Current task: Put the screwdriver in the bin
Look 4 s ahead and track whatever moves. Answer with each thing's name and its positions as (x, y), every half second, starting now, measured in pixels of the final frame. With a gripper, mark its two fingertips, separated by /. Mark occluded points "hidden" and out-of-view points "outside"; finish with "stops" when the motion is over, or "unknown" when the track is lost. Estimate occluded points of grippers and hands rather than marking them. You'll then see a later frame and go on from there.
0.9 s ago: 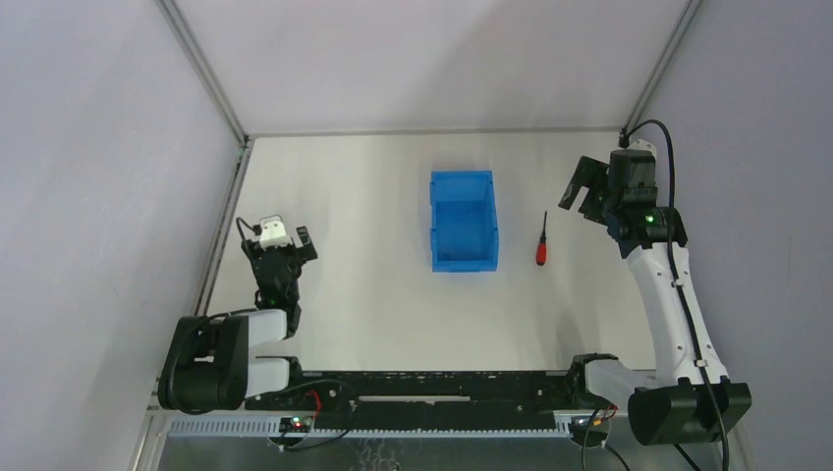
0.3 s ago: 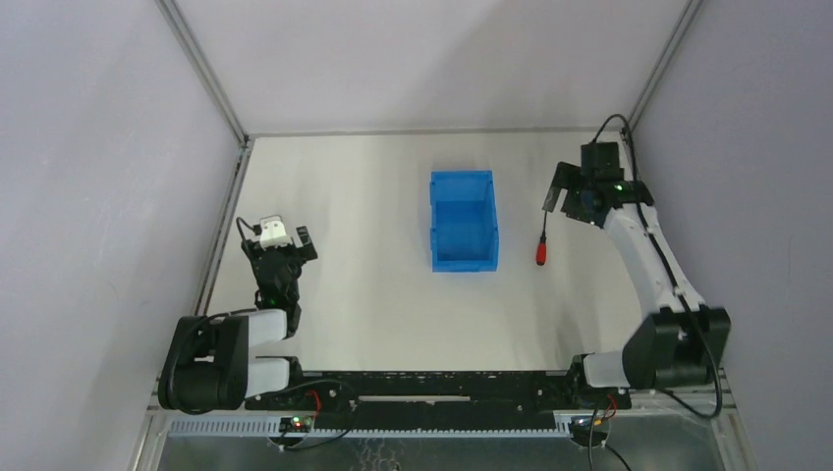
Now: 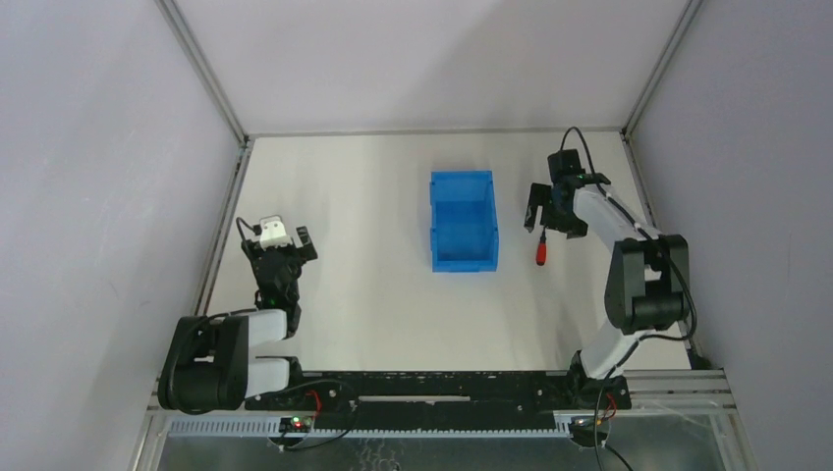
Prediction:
red-handled screwdriver: (543, 239) (543, 239) (547, 230) (558, 179) (473, 175) (465, 232) (476, 229) stops
right gripper: (528, 229)/(570, 235) (536, 243)/(548, 245) (541, 236)/(552, 237) (552, 189)/(564, 191) (471, 188)/(482, 188) (458, 229)/(470, 227) (451, 219)/(480, 215) (524, 187)/(551, 192) (577, 186)/(601, 195)

